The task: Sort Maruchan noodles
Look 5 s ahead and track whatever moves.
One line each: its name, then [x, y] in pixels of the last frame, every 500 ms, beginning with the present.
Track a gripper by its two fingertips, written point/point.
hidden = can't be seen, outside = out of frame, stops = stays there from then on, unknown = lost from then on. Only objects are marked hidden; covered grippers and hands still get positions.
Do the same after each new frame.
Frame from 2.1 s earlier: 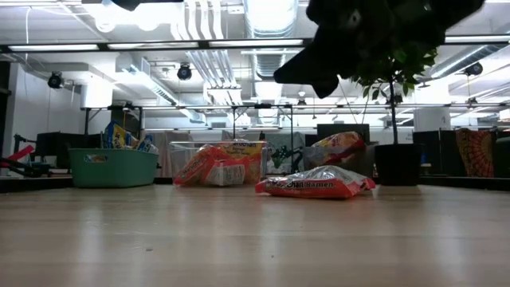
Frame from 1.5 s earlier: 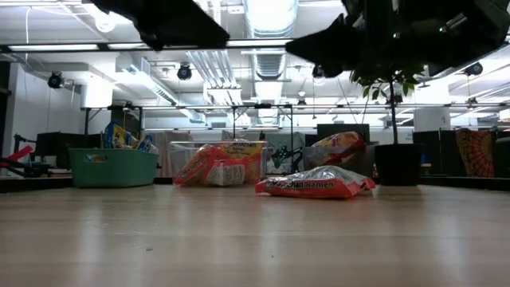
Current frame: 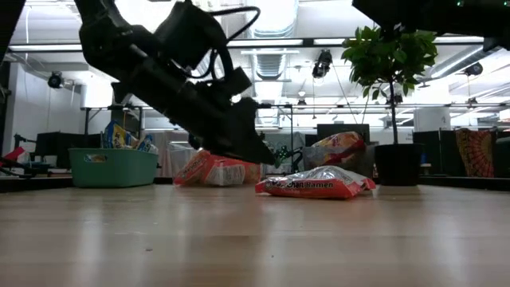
orange chicken ramen packet: [316, 183] [316, 183] [315, 182] [311, 181] [308, 180] [305, 180] [303, 179] [301, 179] [296, 178] [287, 176] [283, 174]
robot's left gripper: [259, 156]/[270, 156] [267, 178]/[278, 179] [267, 181]/[276, 182] [267, 180]/[267, 180] [254, 192]/[254, 192] [253, 190]/[253, 190] [253, 190]/[253, 190] [254, 189]/[254, 189] [254, 189]/[254, 189] [255, 188]/[255, 188] [258, 186]/[258, 186]
robot's right gripper: [351, 1]/[351, 1] [351, 1]/[351, 1] [350, 6]/[350, 6] [346, 31]/[345, 31] [339, 46]/[339, 46] [333, 102]/[333, 102] [327, 150]/[327, 150] [327, 162]/[317, 152] [339, 201]/[323, 183] [308, 188]/[299, 168] [297, 182]/[295, 176]

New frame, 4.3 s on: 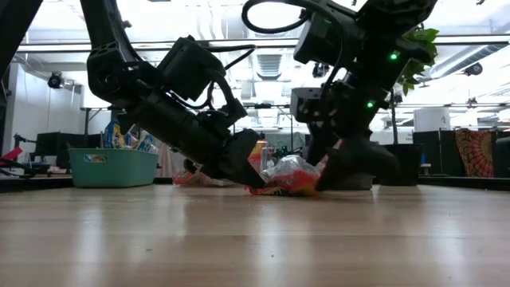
orange chicken ramen packet: [290, 177] [283, 175] [283, 172] [263, 151] [255, 150] [246, 150] [238, 149] [240, 152] [240, 153] [241, 152] [238, 145]
robot's left gripper: [254, 189]/[254, 189] [257, 187]/[257, 187] [249, 176]/[249, 176] [224, 150]/[226, 150] [224, 112]/[221, 109] [240, 109]/[244, 110] [241, 124]/[244, 124] [241, 126]/[241, 126] [239, 126]/[239, 126] [243, 120]/[243, 120] [242, 95]/[243, 93]
robot's right gripper: [319, 191]/[308, 173] [299, 184]/[293, 170] [297, 172]/[297, 171] [273, 138]/[273, 138] [263, 130]/[264, 130] [254, 125]/[254, 126] [248, 121]/[249, 122] [249, 84]/[253, 99] [272, 85]/[263, 95] [256, 141]/[252, 138] [251, 137]/[251, 137]

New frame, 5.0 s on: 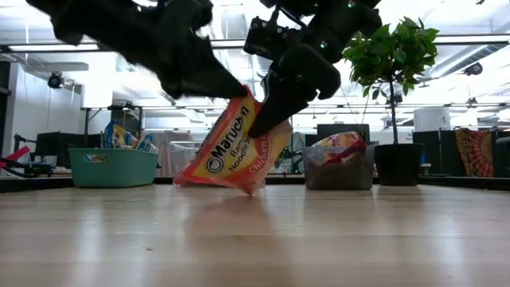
orange chicken ramen packet: [238, 145] [224, 105] [240, 100] [248, 128] [249, 144] [249, 151] stops
robot's left gripper: [242, 95]/[243, 93] [193, 43]/[195, 39] [179, 42]/[182, 37] [179, 44]/[183, 39] [179, 44]/[183, 39] [180, 43]/[183, 38] [180, 43]/[183, 38] [180, 41]/[183, 36] [181, 38]/[184, 31] stops
robot's right gripper: [251, 137]/[251, 137] [231, 97]/[231, 98] [241, 85]/[241, 85] [251, 119]/[251, 119] [253, 127]/[259, 126] [248, 136]/[255, 134] [253, 131]/[260, 130] [253, 80]/[260, 82] [349, 65]/[351, 67] outside outside

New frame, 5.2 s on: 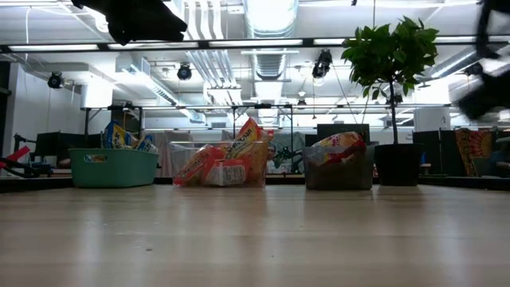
blue soy sauce ramen packet: hidden hidden [279, 190] [279, 190] [279, 190] [279, 190] [280, 190] [282, 190] [284, 189] [273, 174] [250, 121]
robot's left gripper: [181, 37]/[184, 29] [182, 35]/[185, 28] [187, 17]/[181, 2] [189, 12]/outside [209, 58]/[206, 43] [234, 93]/[236, 77] [252, 144]/[260, 130] [254, 180]/[265, 169] [255, 194]/[265, 187] [260, 164]/[261, 163] [257, 88]/[258, 88]
robot's right gripper: outside [326, 52]/[326, 52] [381, 37]/[381, 37] [349, 39]/[349, 39] [322, 3]/[322, 3] outside outside outside stops

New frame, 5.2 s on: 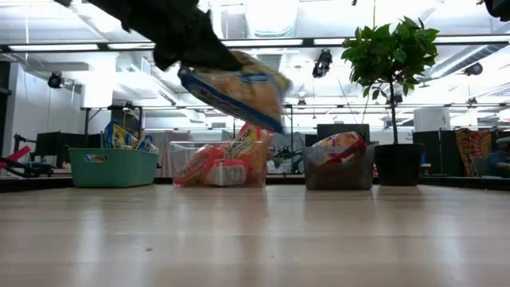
blue soy sauce ramen packet: [239, 89] [160, 102] [143, 108] [126, 115] [116, 122] [116, 130] [115, 139] stops
robot's left gripper: [239, 68]/[239, 68] [165, 83]/[165, 83] [132, 105]/[132, 105] [126, 85]/[126, 85] [124, 111]/[124, 111] [126, 111]/[125, 117] [125, 106]/[128, 114] [133, 105]/[137, 113] [155, 49]/[156, 47] [136, 44]/[135, 42] [118, 38]/[118, 38]
robot's right gripper: outside outside outside outside outside outside outside outside outside [367, 7]/[367, 7] [380, 4]/[380, 4]

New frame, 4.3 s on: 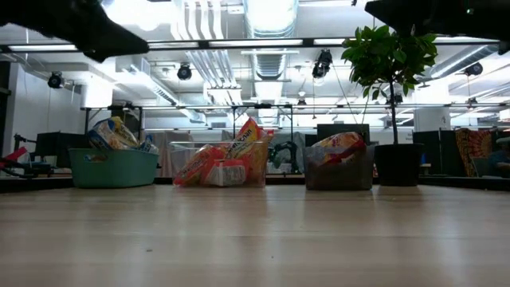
robot's left gripper: [149, 48]/[147, 45] [123, 35]/[122, 35] [118, 44]/[118, 44] [115, 58]/[115, 58] stops
robot's right gripper: [363, 5]/[363, 5] [376, 4]/[376, 4] [381, 12]/[381, 12] [380, 31]/[380, 31] [375, 62]/[375, 62] [375, 72]/[375, 72] stops

